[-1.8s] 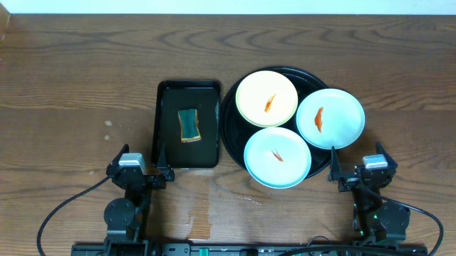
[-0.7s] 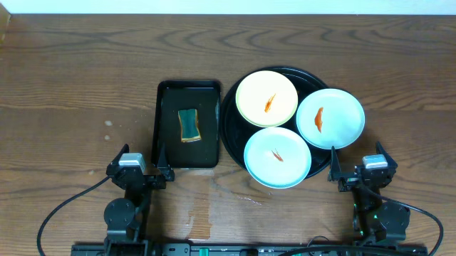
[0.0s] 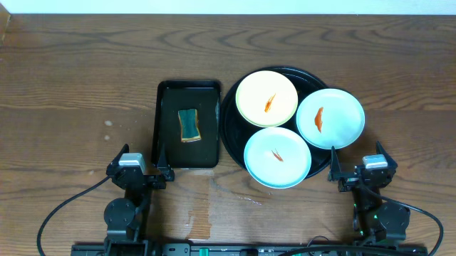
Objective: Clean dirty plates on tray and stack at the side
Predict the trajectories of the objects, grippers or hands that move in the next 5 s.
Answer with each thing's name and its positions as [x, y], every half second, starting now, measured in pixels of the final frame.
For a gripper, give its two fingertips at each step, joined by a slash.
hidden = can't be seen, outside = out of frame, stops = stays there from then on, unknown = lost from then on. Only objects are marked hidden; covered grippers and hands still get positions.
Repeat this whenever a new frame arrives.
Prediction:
robot's left gripper: [127, 147]/[163, 145] [131, 154]/[165, 151] [132, 148]/[166, 143] [133, 148]/[168, 142] [140, 126]/[173, 122] [163, 134]/[191, 132] [170, 129]/[193, 128] [172, 123]/[193, 121] [175, 129]/[196, 127] [186, 130]/[196, 130] [180, 130]/[195, 129]
robot's right gripper: [333, 147]/[374, 143] [333, 148]/[372, 146] [330, 143]/[367, 144] [317, 143]/[350, 145] [311, 141]/[337, 142] [303, 148]/[321, 151] [298, 153]/[312, 156] [301, 153]/[309, 155] [300, 155]/[305, 155] stops

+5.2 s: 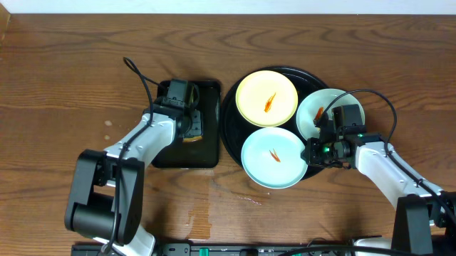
green and yellow sponge: [190, 125] [190, 125] [191, 125] [189, 128] [189, 127] [185, 114] [181, 97] [177, 81] [175, 80] [174, 80] [178, 92]
robot's left gripper: [178, 126]/[197, 124] [179, 119]/[197, 118] [187, 120]/[189, 120] [176, 123]/[195, 122] [180, 127]/[195, 126] [187, 129]/[189, 129] [183, 109]/[184, 109] [174, 84]/[176, 84] [172, 84]/[173, 83] [171, 84]/[173, 83] [171, 89]/[173, 89]

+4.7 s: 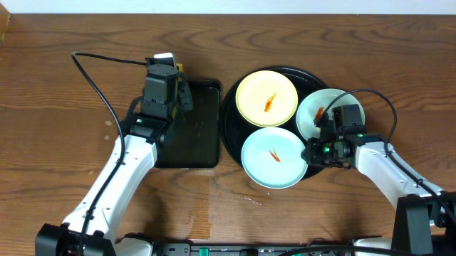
green and yellow sponge: [174, 80] [181, 100] [189, 121] [193, 126] [209, 126] [256, 133] [265, 135] [262, 135] [260, 136] [264, 138] [268, 140]
robot's left gripper: [171, 84]/[173, 83] [172, 104]/[173, 104] [187, 124]/[188, 124] [191, 126]/[192, 126] [205, 126]/[207, 126] [262, 130]/[263, 130] [269, 146]/[270, 146] [273, 148]/[274, 149] [254, 135]/[255, 135] [274, 145]/[276, 146] [272, 142]/[273, 143]
robot's right gripper: [302, 155]/[305, 156] [302, 155]/[305, 156] [303, 155]/[304, 155] [304, 154]/[304, 154] [295, 152]/[295, 152] [297, 151]/[297, 151] stops

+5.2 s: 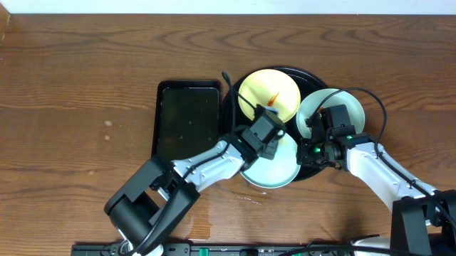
green and yellow sponge: [270, 141] [249, 130] [211, 124] [192, 129] [191, 133] stops
light blue plate with thin sauce streak: [269, 158] [269, 158] [268, 158] [267, 159] [273, 147] [285, 127] [287, 120] [279, 121] [277, 107] [285, 102] [316, 95]
robot's left gripper: [263, 136]/[264, 137] [246, 122]/[248, 122] [193, 116]/[195, 116] [187, 130]/[188, 129] [186, 134]/[188, 134] stops
robot's right gripper: [297, 155]/[297, 155] [298, 155]/[298, 155] [296, 156]/[302, 157] [296, 158]/[297, 158] [297, 149]/[297, 149] [316, 120]/[316, 120] [320, 106]/[320, 106] [296, 102]/[296, 102] [296, 90]/[296, 90] [303, 92]/[303, 92] [351, 93]/[351, 93]

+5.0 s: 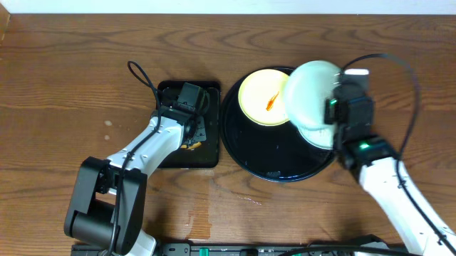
green and yellow sponge: [191, 134] [191, 134] [191, 134] [191, 134] [191, 134] [191, 134] [191, 134] [191, 134] [191, 130] [191, 124] [204, 114]
light blue plate with thin sauce streak: [316, 95] [397, 99] [412, 122] [401, 113] stops
light blue plate with thick sauce smear: [331, 119] [331, 119] [331, 119] [331, 119] [331, 119] [325, 122] [316, 129] [307, 135] [298, 140] [289, 144] [284, 147]
robot's left gripper: [186, 134]/[188, 134] [186, 134]/[188, 134] [186, 134]/[188, 134] [186, 134]/[188, 134] [186, 134]/[188, 134] [186, 134]/[188, 134] [186, 134]/[188, 134] [186, 134]/[188, 134] [186, 134]/[188, 134] [186, 127]/[187, 127] [202, 113]/[203, 113]
robot's right gripper: [351, 93]/[351, 93] [433, 118]/[433, 118] [440, 140]/[440, 140] [415, 121]/[423, 130] [361, 120]/[371, 127] [355, 129]/[360, 132] [358, 136]/[358, 136] [345, 142]/[345, 142] [318, 147]/[318, 147] [318, 147]/[318, 147] [315, 149]/[315, 149]

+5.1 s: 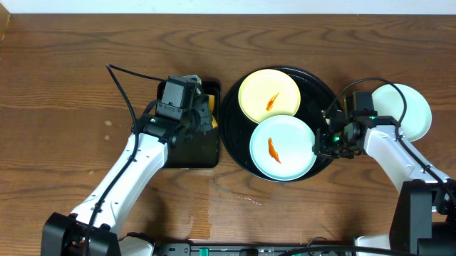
green and yellow sponge: [207, 112] [239, 115] [270, 144] [272, 154] [260, 142] [268, 148] [274, 154] [272, 151] [261, 141] [249, 130] [247, 122]
light blue plate with thick sauce smear: [283, 148] [278, 147] [276, 146] [276, 145] [276, 144] [276, 145] [277, 146] [277, 145] [275, 143] [265, 132] [260, 127]
robot's left gripper: [202, 113]/[204, 113] [236, 114]/[238, 114] [272, 149]/[273, 149] [269, 154]/[271, 154] [256, 141]/[258, 141] [271, 145]/[273, 145] [275, 153]/[276, 153] [273, 152]/[274, 152] [251, 134]/[253, 134] [239, 126]/[241, 126] [239, 114]/[240, 114]
robot's right gripper: [313, 149]/[313, 149] [308, 149]/[308, 149] stops

